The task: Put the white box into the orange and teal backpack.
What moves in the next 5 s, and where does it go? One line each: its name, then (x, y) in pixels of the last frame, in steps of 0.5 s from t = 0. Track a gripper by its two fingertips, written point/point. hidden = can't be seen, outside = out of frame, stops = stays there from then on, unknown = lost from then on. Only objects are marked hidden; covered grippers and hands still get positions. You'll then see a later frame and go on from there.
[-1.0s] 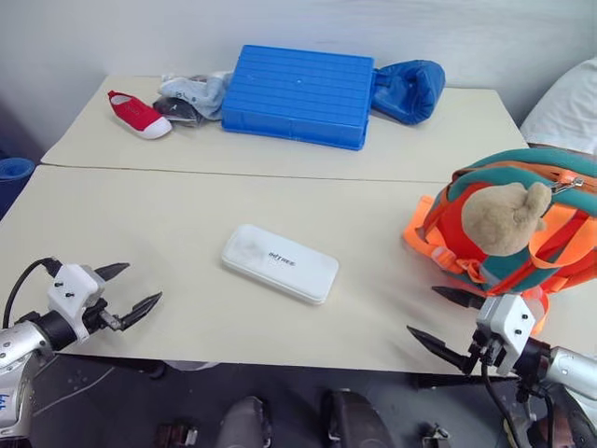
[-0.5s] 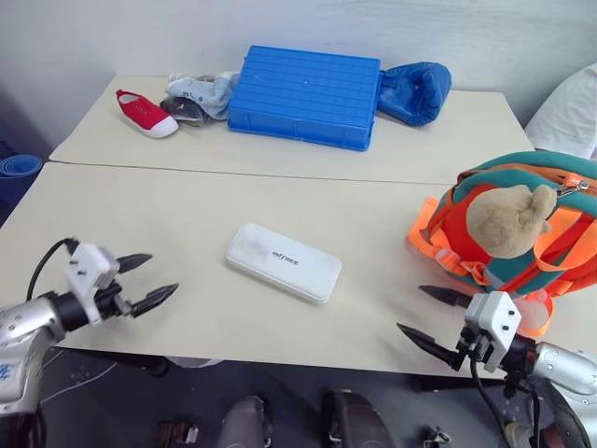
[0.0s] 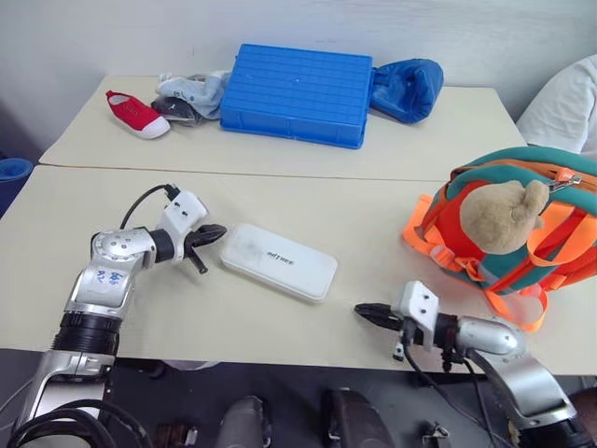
white flat box: (280, 262) (290, 269) (302, 276) (312, 283) (311, 281) (311, 279) (310, 275) (307, 266) (305, 257) (275, 221) (249, 209)
orange and teal backpack: (521, 224) (521, 224) (521, 224) (521, 224) (521, 224) (521, 224) (521, 224) (521, 224) (521, 224) (518, 219) (502, 217)
tan plush bear zipper charm: (504, 218) (504, 218) (504, 218) (504, 218) (504, 218) (504, 218) (504, 218) (504, 218) (504, 218) (477, 193) (444, 169)
left gripper: (226, 228)/(227, 231) (227, 246)/(228, 249) (227, 268)/(228, 271) (216, 291)/(219, 293) (246, 287)/(250, 286) (276, 283)/(281, 278) (290, 284)/(295, 280) (281, 281)/(287, 278) (273, 279)/(278, 275) (249, 244)/(253, 239) (230, 230)/(234, 225)
right gripper: (355, 306)/(354, 310) (357, 298)/(357, 302) (370, 292)/(370, 295) (381, 287)/(380, 290) (376, 285)/(375, 288) (370, 283)/(370, 286) (397, 290)/(389, 295) (472, 310)/(444, 319) (547, 330)/(498, 343) (489, 280)/(469, 287) (432, 252)/(429, 255)

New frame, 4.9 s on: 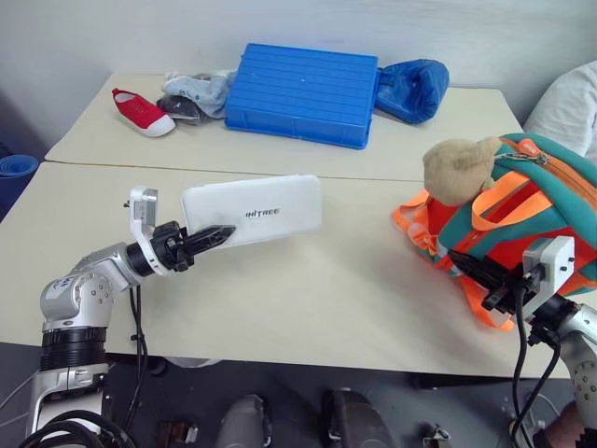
white flat box: (252, 211) (236, 202) (206, 173) (247, 186) (306, 211) hidden hidden hidden hidden hidden hidden
orange and teal backpack: (515, 217) (453, 221) (419, 234) (417, 243) (425, 245) (423, 238) (416, 226) (413, 224) (416, 227) (411, 223) (407, 235)
tan plush bear zipper charm: (460, 171) (378, 161) (340, 199) (357, 240) (377, 257) (376, 239) (357, 216) (350, 211) (363, 223) (334, 179) (290, 204)
left gripper: (232, 232)/(236, 227) (221, 222)/(224, 217) (194, 200)/(195, 195) (224, 216)/(226, 214) (283, 226)/(283, 236) (366, 218)/(361, 233) (325, 197)/(319, 232) (317, 185)/(309, 242) (346, 198)/(339, 248) (319, 168)/(319, 191) (282, 195)/(282, 209)
right gripper: (450, 250)/(447, 253) (363, 261)/(360, 264) (367, 293)/(365, 296) (392, 306)/(390, 309) (399, 306)/(397, 309) (390, 299)/(388, 301) (382, 280)/(380, 282) (379, 275)/(377, 278) (379, 284)/(378, 286) (395, 283)/(393, 286) (405, 296)/(403, 299)

